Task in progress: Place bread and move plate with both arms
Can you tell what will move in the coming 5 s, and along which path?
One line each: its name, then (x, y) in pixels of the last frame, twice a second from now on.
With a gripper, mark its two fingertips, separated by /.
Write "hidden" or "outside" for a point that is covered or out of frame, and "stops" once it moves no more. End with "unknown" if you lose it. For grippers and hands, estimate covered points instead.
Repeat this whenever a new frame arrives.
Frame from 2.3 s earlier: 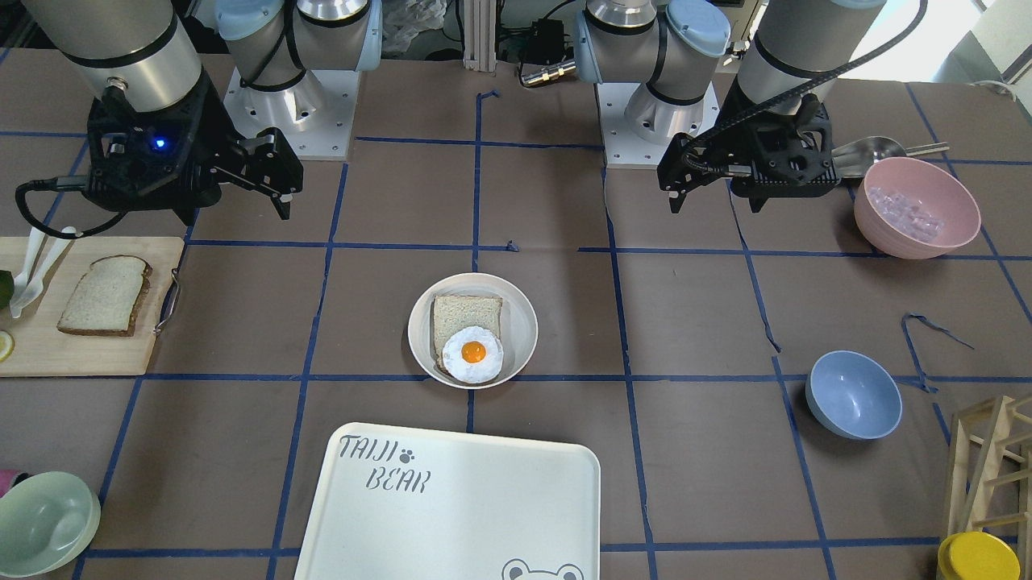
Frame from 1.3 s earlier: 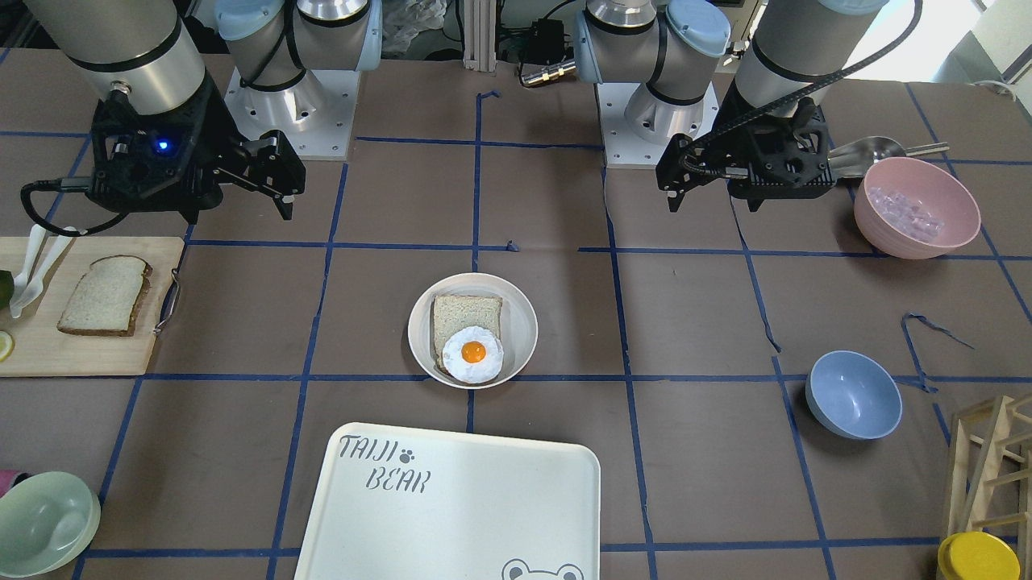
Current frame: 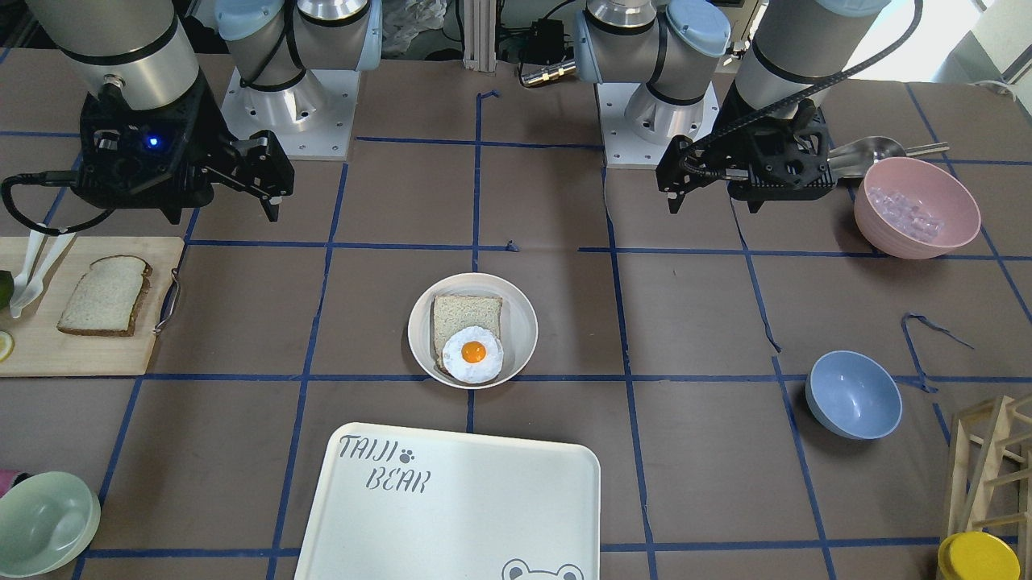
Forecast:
robot's right gripper: (272, 215)/(183, 217) (286, 226)/(200, 226) (290, 231)/(206, 230) (288, 249)/(204, 248) (230, 264)/(150, 252) (170, 283)/(99, 266) (147, 290)/(89, 278) (147, 296)/(102, 290) (143, 297)/(113, 293) stops

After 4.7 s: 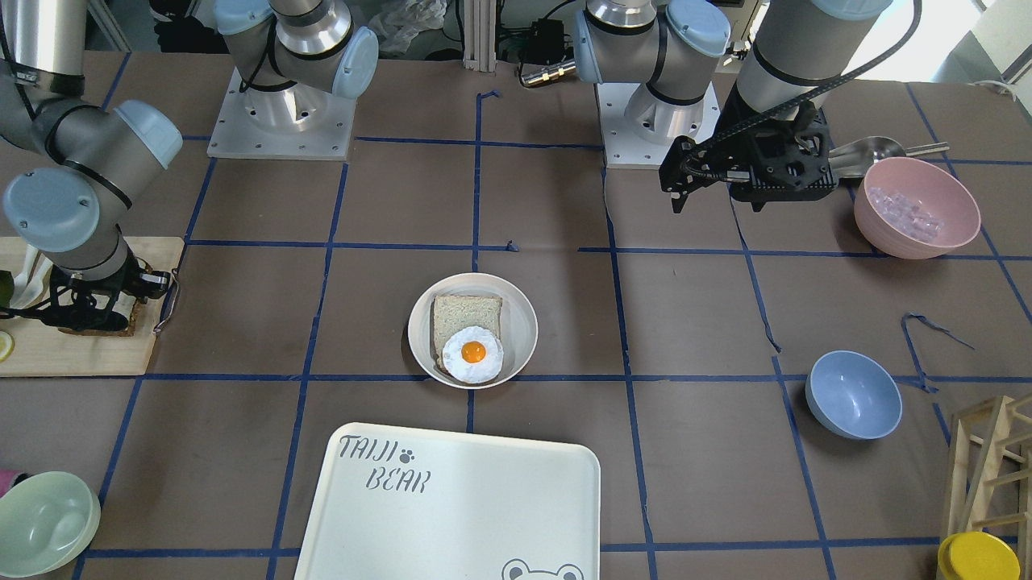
plain bread slice: (105, 295) (103, 296) (101, 297) (99, 299) (95, 304) (137, 302) (232, 311) (332, 323) (433, 334) (458, 336) (460, 335)
robot's right gripper: (143, 297)/(116, 294) (146, 297)/(122, 295) (134, 293)/(128, 293) (129, 293)/(124, 293) (122, 289)/(118, 289) (130, 270)/(127, 270) (270, 282)/(266, 281) (440, 310)/(436, 310) (478, 309)/(475, 309) (478, 310)/(475, 310) (488, 314)/(476, 312)

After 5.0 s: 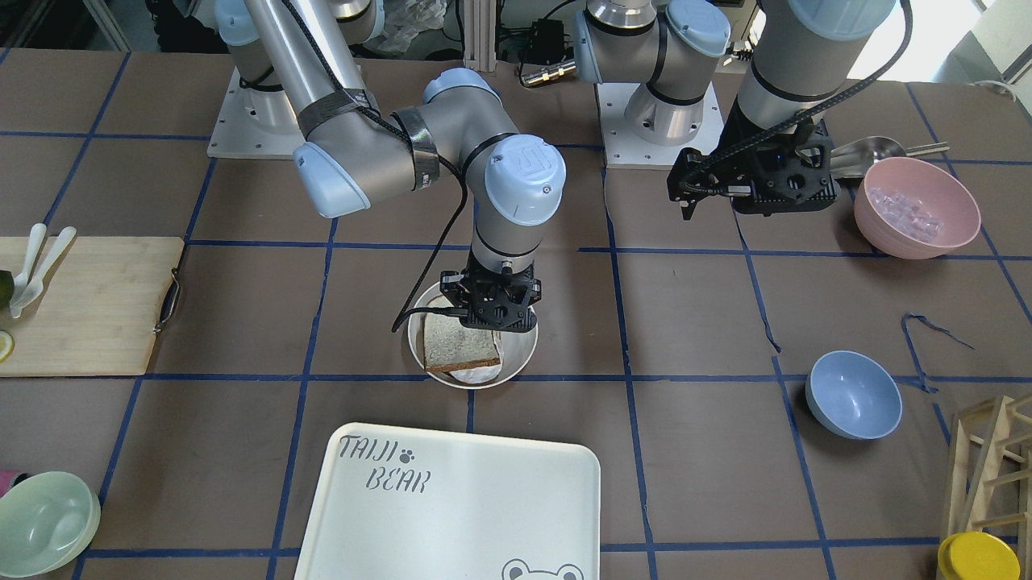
plain bread slice: (460, 335) (460, 334) (460, 333) (460, 332) (460, 332) (461, 333) (462, 335) (464, 338) (464, 346) (463, 358) (465, 426)
round white plate: (472, 330) (472, 330) (472, 330) (472, 330) (472, 330) (473, 331) (473, 332) (474, 333) (475, 341) (477, 352) (480, 417)
egg-topped bread slice: (466, 329) (466, 329) (466, 329) (466, 329) (466, 329) (467, 329) (468, 330) (469, 331) (470, 338) (472, 349) (474, 412)
fried egg: (472, 354) (472, 354) (472, 354) (472, 354) (472, 354) (474, 356) (475, 358) (477, 360) (479, 369) (482, 382) (485, 454)
robot's left gripper: (760, 210)/(688, 214) (768, 224)/(697, 230) (769, 238)/(700, 245) (700, 295)/(635, 294) (613, 333)/(558, 325) (572, 342)/(531, 336) (556, 340)/(528, 337) (538, 339)/(534, 339) (534, 344)/(531, 344) (542, 352)/(539, 351) (562, 401)/(559, 400)
robot's right gripper: (485, 313)/(476, 313) (528, 319)/(469, 319) (426, 289)/(352, 292) (331, 221)/(245, 219) (295, 220)/(208, 228) (301, 221)/(215, 234) (298, 220)/(212, 232) (284, 217)/(195, 223) stops

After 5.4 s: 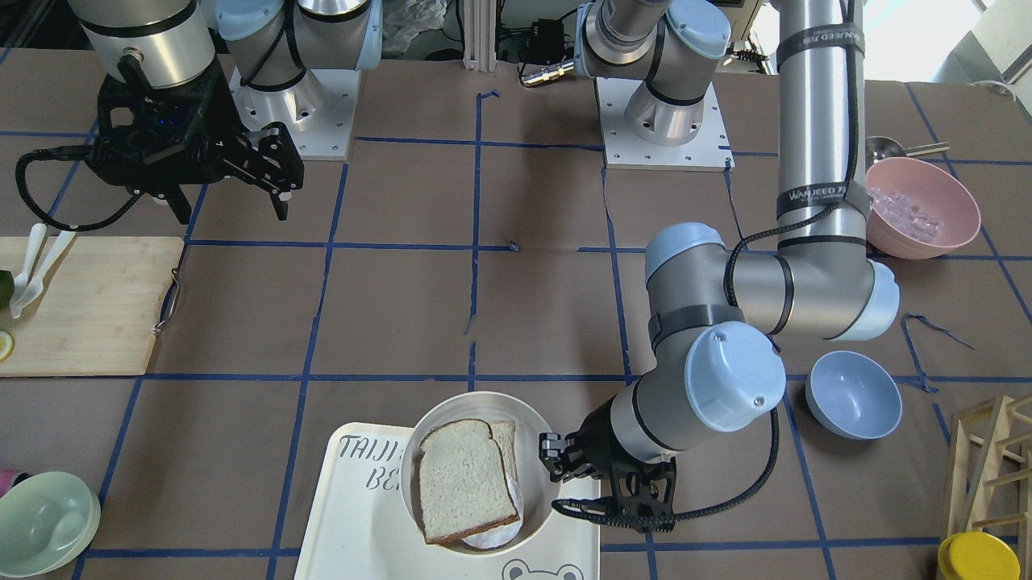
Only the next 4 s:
plain bread slice: (466, 482) (452, 523) (447, 530) stops
round white plate: (482, 472) (468, 510) (464, 516) stops
egg-topped bread slice: (476, 466) (461, 508) (457, 515) stops
fried egg: (487, 514) (474, 549) stops
robot's left gripper: (558, 471)/(555, 470) (545, 523)/(542, 522) (547, 522)/(531, 520) (595, 508)/(534, 502) (690, 440)/(619, 437) (767, 310)/(685, 311) (761, 237)/(683, 238) (752, 241)/(677, 242) (753, 233)/(678, 235)

